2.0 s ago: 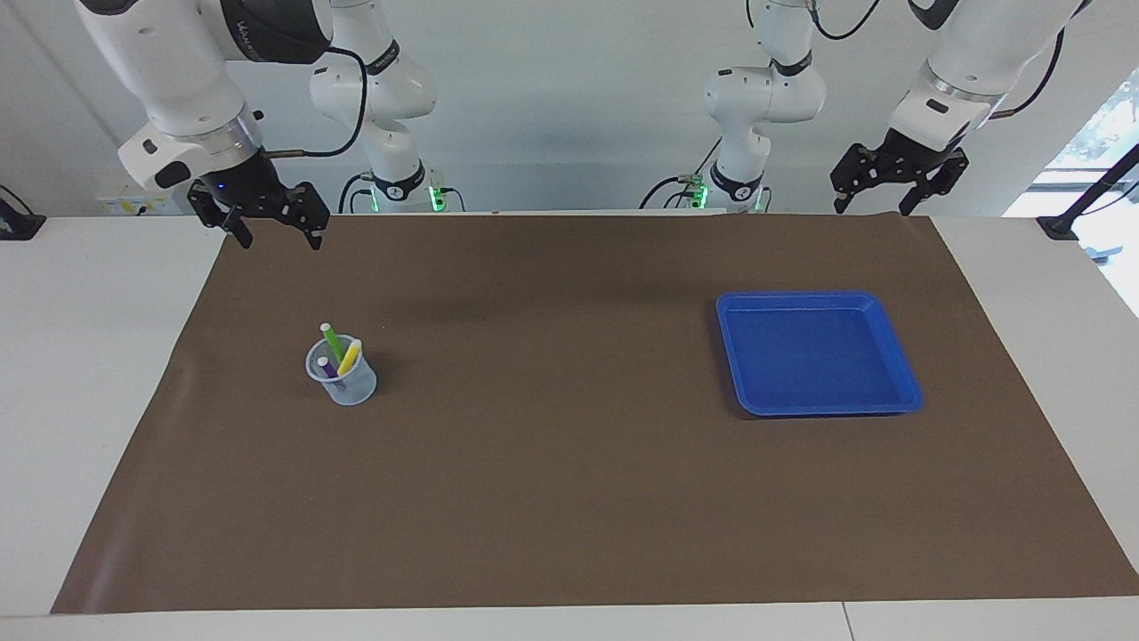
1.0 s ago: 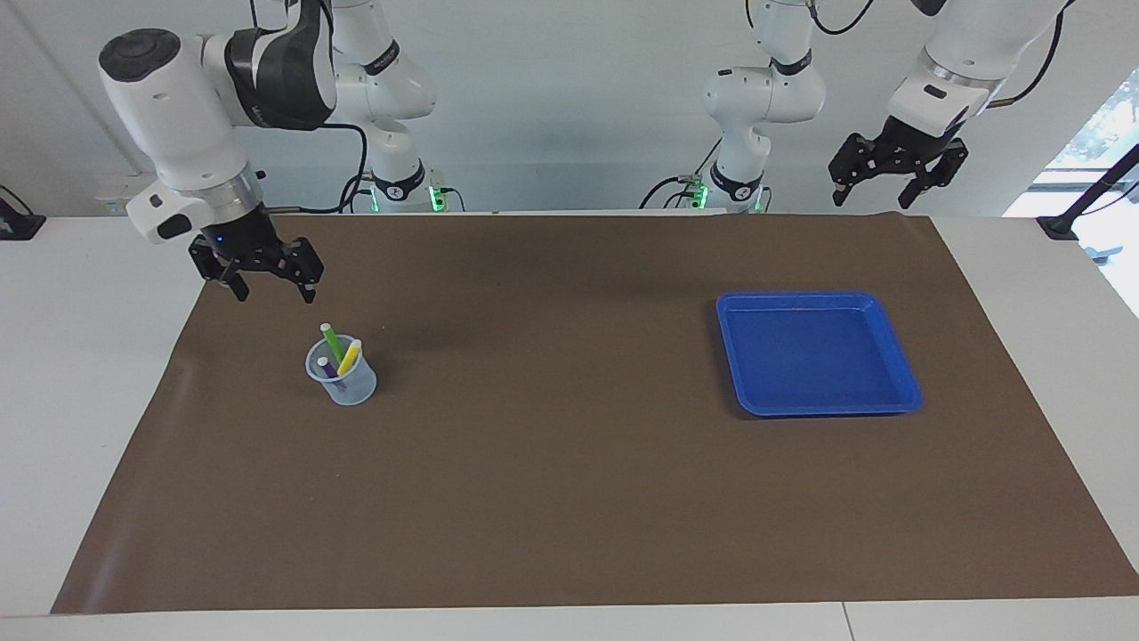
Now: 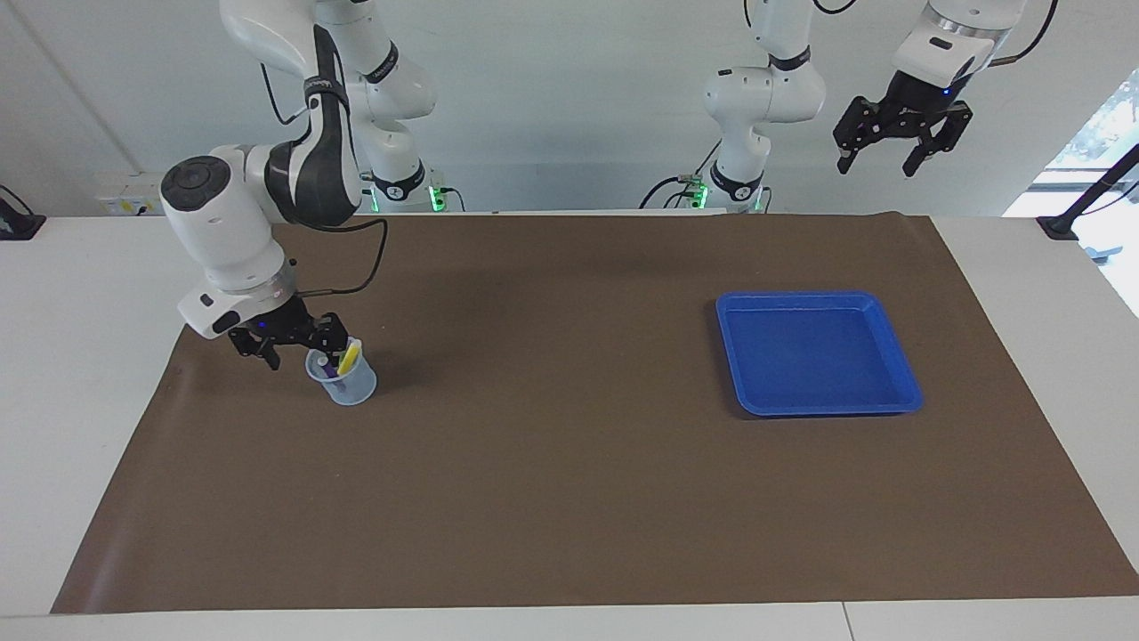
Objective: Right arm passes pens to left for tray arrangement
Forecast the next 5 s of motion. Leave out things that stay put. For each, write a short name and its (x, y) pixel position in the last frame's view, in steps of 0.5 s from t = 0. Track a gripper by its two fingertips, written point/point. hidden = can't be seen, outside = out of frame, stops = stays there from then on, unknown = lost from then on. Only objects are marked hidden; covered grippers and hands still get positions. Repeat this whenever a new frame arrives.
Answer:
purple pen: (335, 376) (335, 376) (335, 376) (331, 376) (335, 360) (390, 324) (466, 303) (597, 250) (632, 224) (644, 219) (649, 220)
robot's left gripper: (841, 180)/(901, 181) (816, 239)/(870, 239) (789, 274)/(837, 275) (773, 289)/(819, 290) (764, 288)/(810, 290) (748, 293)/(778, 285) (715, 277)/(722, 255) (689, 264)/(680, 230) (686, 268)/(664, 229) (676, 261)/(657, 220) (677, 249)/(659, 207)
robot's right gripper: (294, 369)/(348, 364) (302, 370)/(348, 364) (319, 370)/(337, 367) (314, 365)/(325, 364) (297, 321)/(309, 319) (392, 301)/(401, 300) (539, 268)/(546, 267) (593, 229)/(601, 229) (607, 208)/(615, 208) (619, 199)/(626, 198) (620, 205)/(627, 204)

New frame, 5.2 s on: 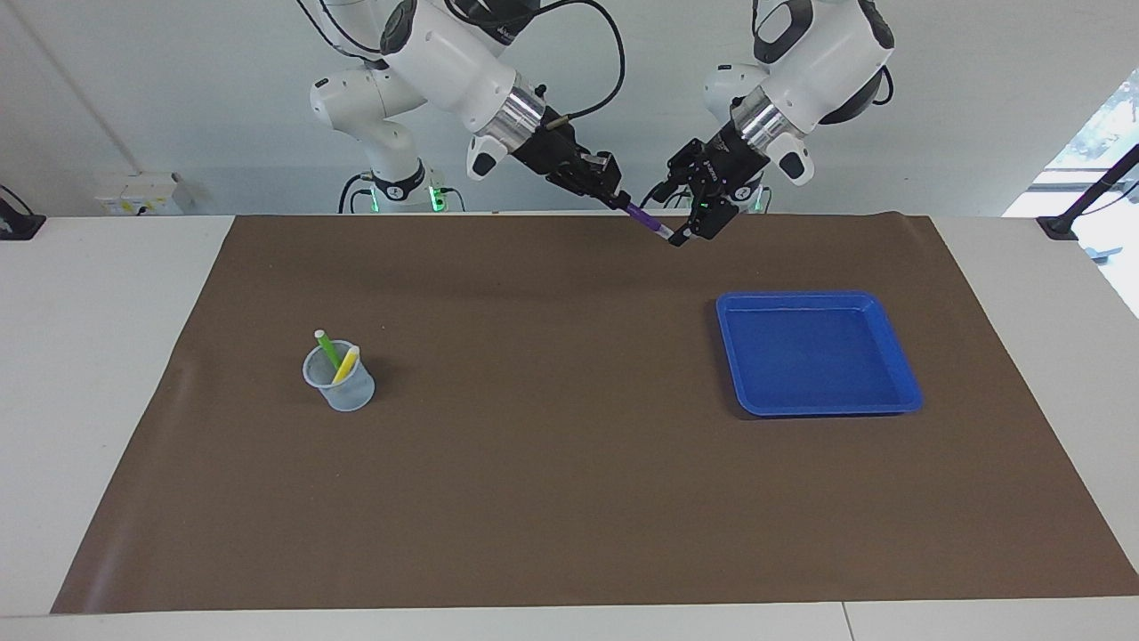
purple pen: (650, 221) (650, 221) (650, 219) (651, 217) (651, 216) (684, 229) (711, 232) (753, 264) (780, 316) (789, 344) (790, 356)
robot's left gripper: (671, 242)/(656, 202) (652, 235)/(641, 201) (648, 231)/(642, 212) (649, 227)/(646, 220) (655, 230)/(652, 223) (687, 243)/(684, 236) (709, 244)/(713, 240) (749, 274)/(757, 273) (781, 334)/(790, 333) (791, 361)/(800, 361) (785, 367)/(794, 366)
robot's right gripper: (620, 205)/(627, 204) (621, 204)/(628, 203) (622, 203)/(629, 203) (622, 203)/(629, 202) (587, 221)/(616, 219) (498, 262)/(545, 263) (407, 297)/(458, 300) (336, 316)/(393, 320) (297, 332)/(353, 335) (291, 337)/(344, 334) (293, 343)/(334, 340)

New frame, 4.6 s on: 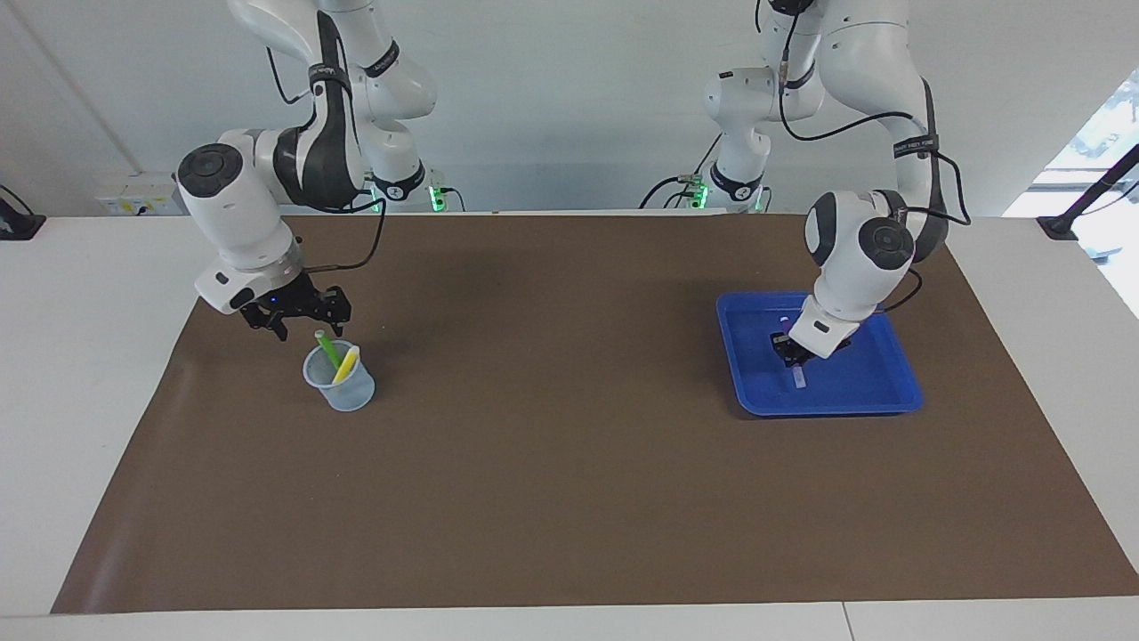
green pen: (335, 360) (333, 362) (331, 364) (330, 366) (323, 348) (345, 317) (392, 307) (554, 271) (632, 234) (646, 223) (659, 213)
robot's left gripper: (789, 364)/(798, 363) (785, 366)/(793, 366) (770, 365)/(807, 362) (772, 365)/(811, 362) (779, 346)/(821, 341) (770, 291)/(810, 278) (746, 249)/(762, 225) (747, 233)/(737, 200) (712, 213)/(689, 176) (675, 201)/(650, 165) (683, 215)/(653, 183)
robot's right gripper: (287, 337)/(339, 333) (294, 345)/(333, 341) (312, 345)/(329, 343) (316, 348)/(326, 347) (304, 337)/(315, 336) (321, 290)/(331, 289) (442, 271)/(449, 270) (535, 247)/(540, 248) (603, 213)/(608, 215) (631, 195)/(637, 197) (636, 191)/(642, 193)

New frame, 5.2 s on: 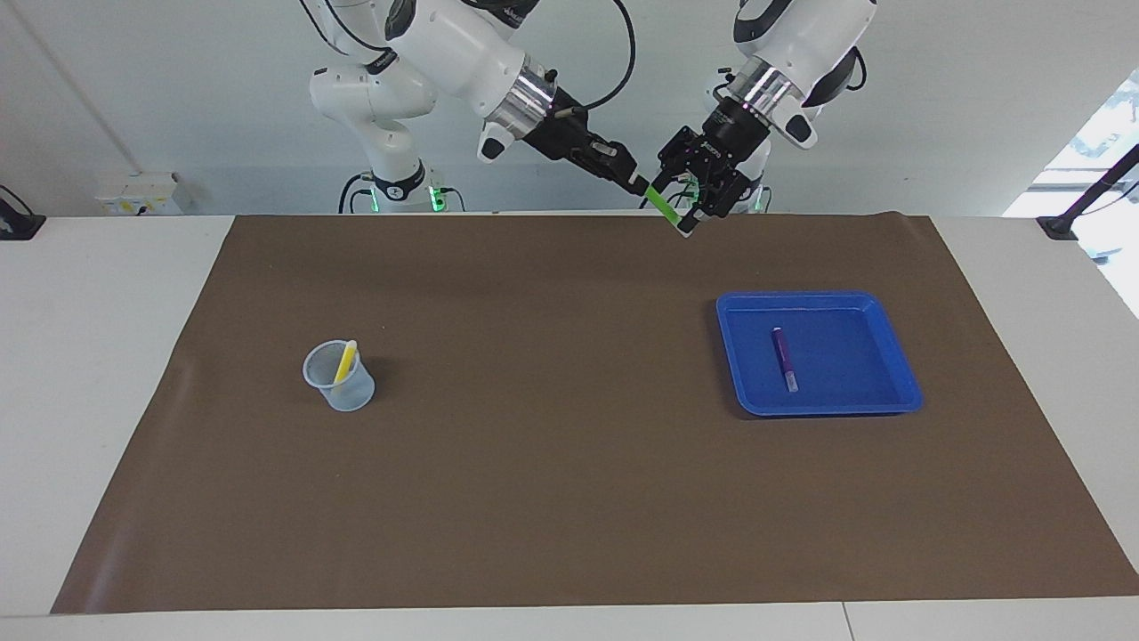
green pen: (666, 208) (666, 205) (666, 205) (667, 204) (668, 203) (675, 206) (697, 215) (738, 237) (779, 279) (810, 329) (816, 344)
robot's left gripper: (682, 229)/(652, 196) (674, 232)/(650, 201) (678, 229)/(657, 199) (667, 223)/(661, 214) (667, 222)/(661, 215) (671, 223)/(666, 216) (694, 231)/(691, 225) (754, 262)/(756, 258) (803, 313)/(811, 310) (813, 352)/(821, 350) (818, 356)/(826, 354)
robot's right gripper: (639, 189)/(645, 191) (643, 187)/(649, 188) (643, 186)/(649, 188) (642, 186)/(649, 187) (642, 186)/(649, 188) (602, 200)/(636, 205) (490, 247)/(538, 251) (380, 292)/(435, 293) (343, 317)/(393, 319) (331, 334)/(375, 334) (332, 342)/(371, 342)

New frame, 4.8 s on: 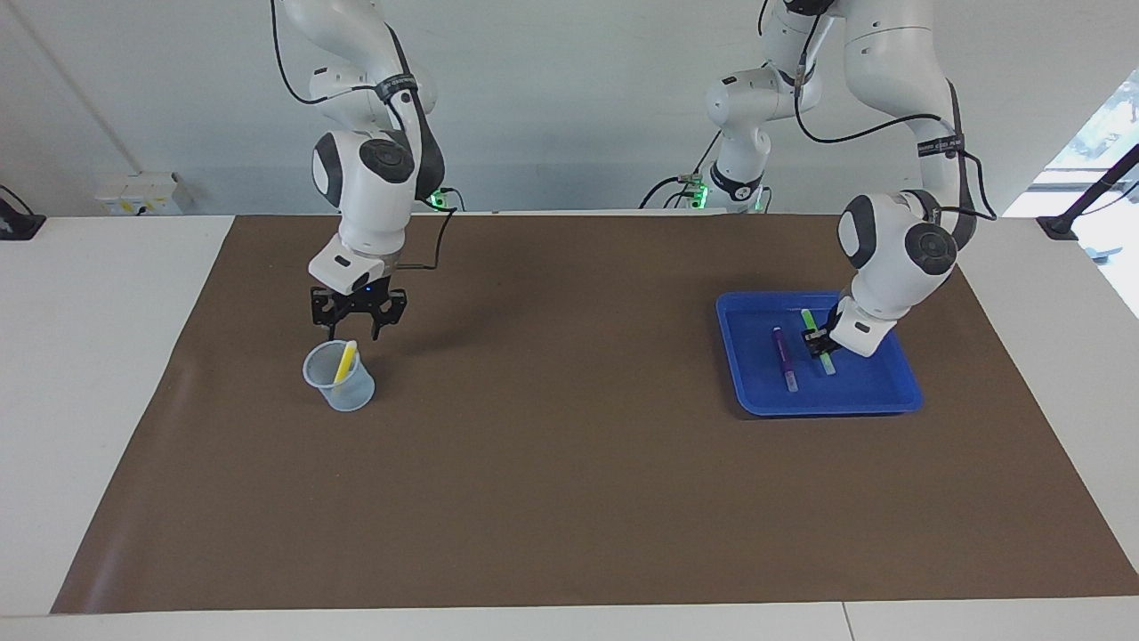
yellow pen: (344, 369) (344, 369) (342, 368) (340, 368) (337, 367) (336, 367) (336, 367) (336, 367) (339, 367) (339, 368) (340, 324)
robot's left gripper: (815, 355)/(824, 353) (817, 356)/(828, 354) (809, 356)/(851, 348) (810, 357)/(853, 348) (813, 341)/(859, 333) (813, 302)/(857, 290) (794, 262)/(823, 245) (787, 241)/(808, 220) (783, 227)/(799, 206) stops
robot's right gripper: (332, 338)/(373, 338) (328, 346)/(366, 345) (335, 352)/(358, 352) (336, 354)/(355, 353) (327, 349)/(348, 349) (327, 348)/(347, 348) (330, 341)/(350, 342) (330, 341)/(351, 342) (336, 344)/(348, 345) (330, 340)/(340, 341) (324, 290)/(335, 292)

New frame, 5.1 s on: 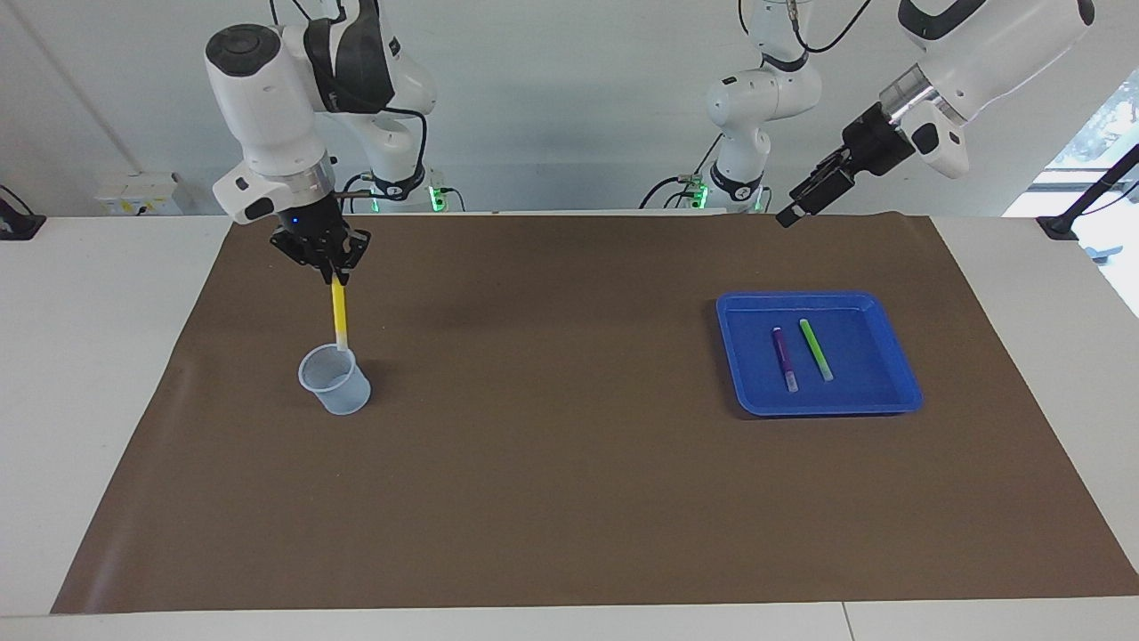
yellow pen: (340, 312) (424, 261) (509, 215) (575, 178) (614, 153) (629, 142) (632, 141) (635, 140) (636, 139) (646, 144) (680, 162)
robot's left gripper: (782, 223)/(794, 200) (777, 223)/(779, 195) (751, 209)/(745, 179) (704, 189)/(702, 163) (669, 164)/(663, 137) (645, 159)/(640, 129) (642, 159)/(637, 131) (636, 155)/(633, 144) (636, 154)/(635, 148) (646, 158)/(644, 153) (694, 185)/(693, 180)
robot's right gripper: (332, 281)/(344, 282) (400, 231)/(411, 228) (493, 192)/(502, 184) (547, 157)/(552, 149) (589, 131)/(592, 123) (604, 122)/(605, 114) (604, 122)/(606, 114) (604, 121)/(606, 114) (606, 122)/(607, 114) (587, 137)/(596, 105) (480, 179)/(512, 136)

